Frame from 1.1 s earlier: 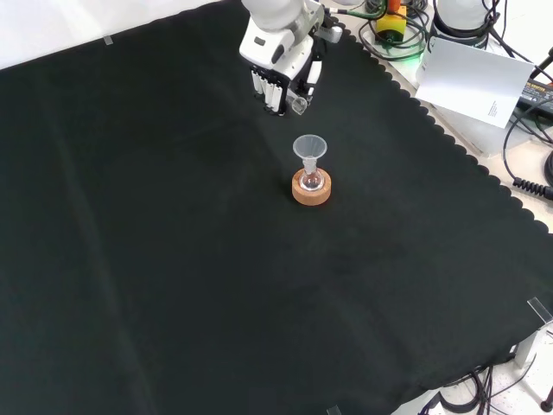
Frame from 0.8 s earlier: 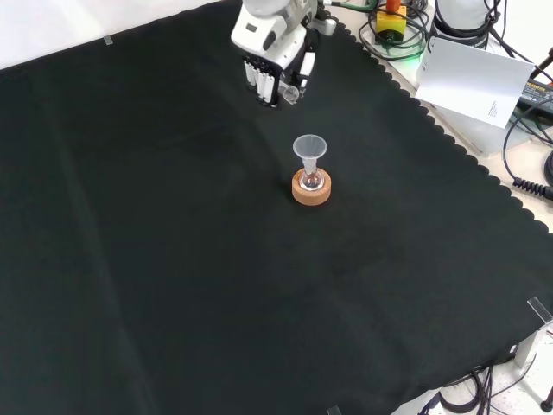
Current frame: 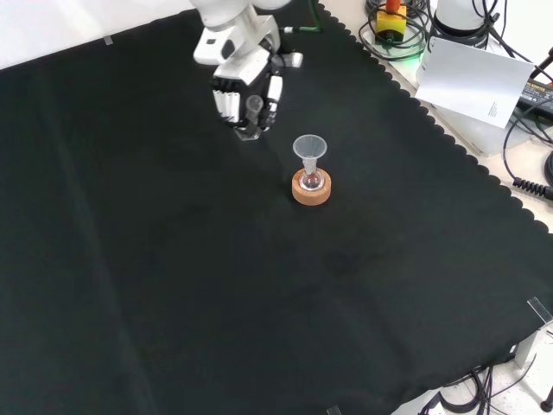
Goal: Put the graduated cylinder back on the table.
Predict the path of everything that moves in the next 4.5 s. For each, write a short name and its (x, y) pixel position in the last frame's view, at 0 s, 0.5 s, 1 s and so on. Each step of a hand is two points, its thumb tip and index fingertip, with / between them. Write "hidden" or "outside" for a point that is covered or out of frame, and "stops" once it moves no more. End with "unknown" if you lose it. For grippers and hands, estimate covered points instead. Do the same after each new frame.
clear graduated cylinder: (251, 118) (222, 130) (203, 149) (193, 164) (190, 169) stops
white five-fingered robot hand: (264, 125)/(241, 127) (234, 137)/(212, 136) (215, 156)/(193, 155) (203, 172)/(181, 169) (200, 177)/(178, 173) (199, 180)/(177, 176) (199, 181)/(176, 177) (205, 176)/(172, 176) (209, 163)/(161, 166) (204, 153)/(143, 156)

